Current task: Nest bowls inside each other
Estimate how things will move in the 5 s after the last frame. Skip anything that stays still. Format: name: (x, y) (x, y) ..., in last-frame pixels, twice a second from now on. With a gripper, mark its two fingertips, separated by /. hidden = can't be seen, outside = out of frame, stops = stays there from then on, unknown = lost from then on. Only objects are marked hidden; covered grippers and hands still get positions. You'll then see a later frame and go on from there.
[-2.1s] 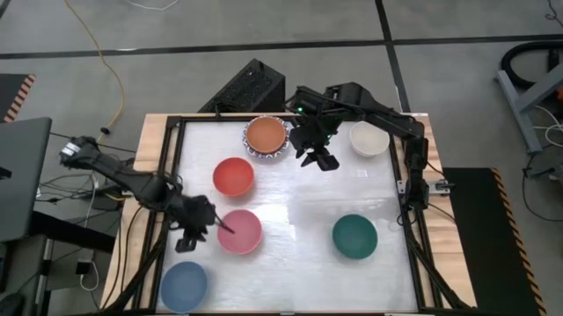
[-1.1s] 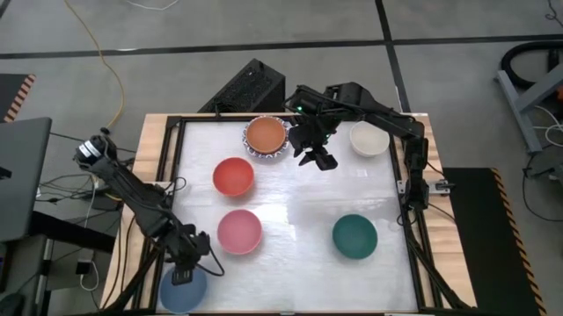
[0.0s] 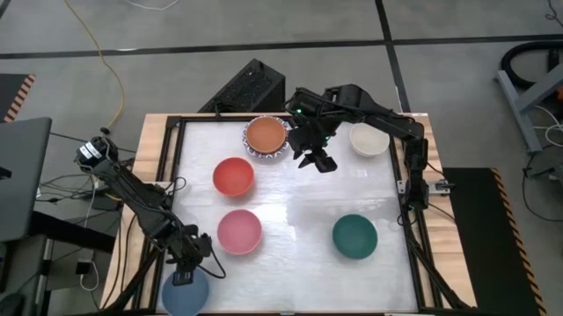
blue bowl: (186, 292) (186, 292) (186, 292) (185, 293) (185, 294) (191, 286) (200, 273) (205, 247) (215, 220) (225, 203) (231, 192)
robot's left gripper: (195, 264)/(195, 270) (196, 265)/(195, 271) (198, 264)/(196, 270) (199, 267)/(198, 273) (197, 273)/(196, 279) (198, 263)/(198, 263) (201, 251)/(201, 251) (202, 228)/(202, 228) (206, 207)/(206, 207) (216, 190)/(216, 190) (220, 175)/(220, 175)
robot's right gripper: (300, 168)/(295, 159) (300, 168)/(295, 159) (300, 169)/(295, 161) (300, 170)/(295, 162) (300, 170)/(295, 162) (300, 170)/(295, 162) (300, 169)/(295, 161) (301, 169)/(296, 161) (301, 175)/(296, 167) (298, 185)/(291, 177) (292, 190)/(284, 182)

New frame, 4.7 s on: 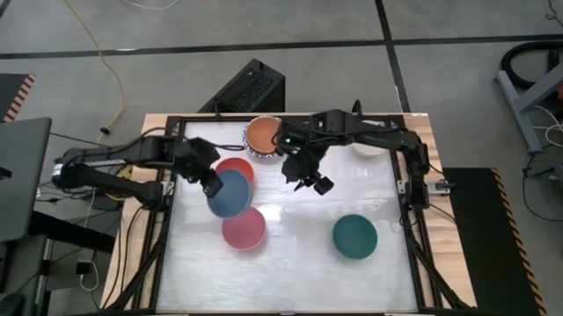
blue bowl: (230, 194) (233, 190) (235, 187) (237, 186) (235, 186) (233, 187) (234, 187) (238, 187) (239, 189) (240, 186) (243, 183)
robot's left gripper: (220, 179)/(220, 179) (225, 177)/(225, 177) (232, 171)/(232, 171) (232, 170)/(232, 170) (232, 169)/(232, 169) (230, 169)/(230, 169) (229, 170)/(229, 170) (236, 169)/(236, 169) (238, 171)/(238, 171) (240, 170)/(240, 170) (243, 168)/(243, 172)
robot's right gripper: (295, 191)/(288, 183) (289, 195)/(281, 187) (286, 207)/(277, 200) (272, 208)/(263, 202) (264, 210)/(255, 204) (261, 206)/(252, 201) (261, 206)/(252, 200) (260, 197)/(252, 191) (265, 195)/(258, 190) (264, 194)/(264, 194) (265, 194)/(264, 194)

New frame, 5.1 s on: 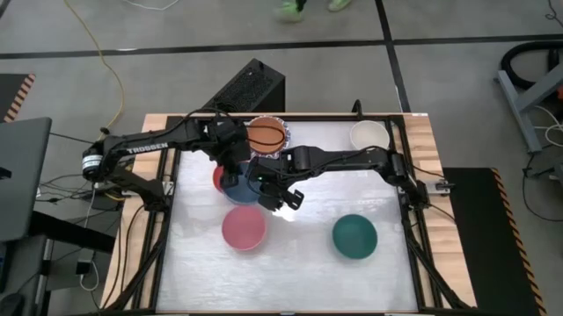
blue bowl: (244, 183) (245, 179) (252, 161) (266, 133) (267, 119) (265, 121) (265, 125) (265, 126) (266, 128) stops
robot's left gripper: (243, 166)/(243, 173) (235, 155)/(236, 163) (216, 140)/(219, 149) (209, 143)/(212, 152) (218, 150)/(222, 157) (223, 155)/(226, 162) (222, 154)/(226, 160) (222, 153)/(226, 160) (224, 158)/(227, 164) stops
robot's right gripper: (265, 194)/(264, 193) (265, 192)/(265, 192) (271, 175)/(271, 175) (280, 150)/(280, 149) (280, 136)/(280, 136) (276, 138)/(276, 137) (276, 140)/(276, 139) (274, 143)/(274, 142) (277, 146)/(277, 146) stops

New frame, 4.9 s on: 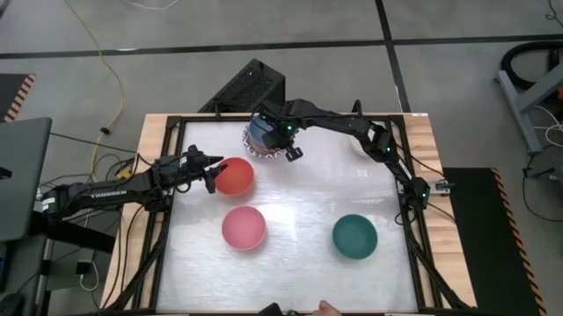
robot's right gripper: (278, 147)/(277, 145) (277, 146)/(276, 144) (278, 145)/(277, 143) (278, 147)/(275, 140) (280, 147)/(276, 140) (273, 142)/(270, 137) (267, 140)/(267, 140) (268, 141)/(268, 141) (270, 143)/(269, 143) (270, 138)/(270, 138) (283, 128)/(283, 128)

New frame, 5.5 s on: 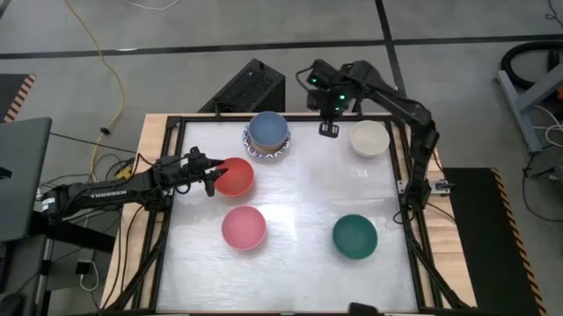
white bowl: (369, 139) (369, 139) (369, 139) (369, 139) (369, 139) (369, 139) (368, 138) (349, 143) (335, 149) stops
robot's right gripper: (324, 120)/(324, 120) (355, 131)/(355, 131) (367, 142)/(367, 142) (361, 146)/(365, 141) (355, 156)/(361, 146) (355, 155)/(359, 149) (356, 149)/(357, 148) (341, 158)/(342, 156) (332, 167)/(332, 165) (331, 169)/(331, 165) (329, 173)/(330, 163)

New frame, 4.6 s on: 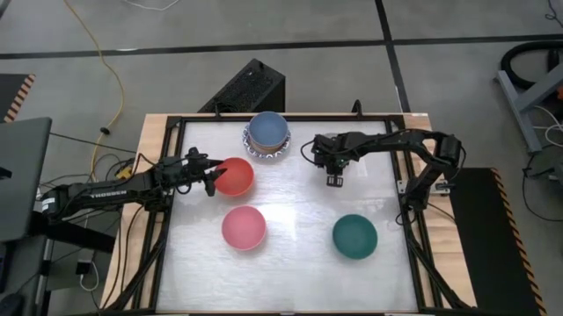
white bowl: (333, 152) (333, 152) (333, 150) (333, 150) (332, 147) (329, 143) (311, 119) (295, 115) (280, 112) (272, 115) (269, 121)
robot's right gripper: (330, 170)/(331, 164) (329, 173)/(330, 163) (328, 170)/(329, 160) (328, 167)/(329, 161) (330, 163)/(330, 163) (328, 161)/(328, 161) (311, 141)/(311, 140) (295, 136)/(295, 136) (285, 132)/(285, 132) (273, 136)/(273, 136) (274, 140)/(274, 139)

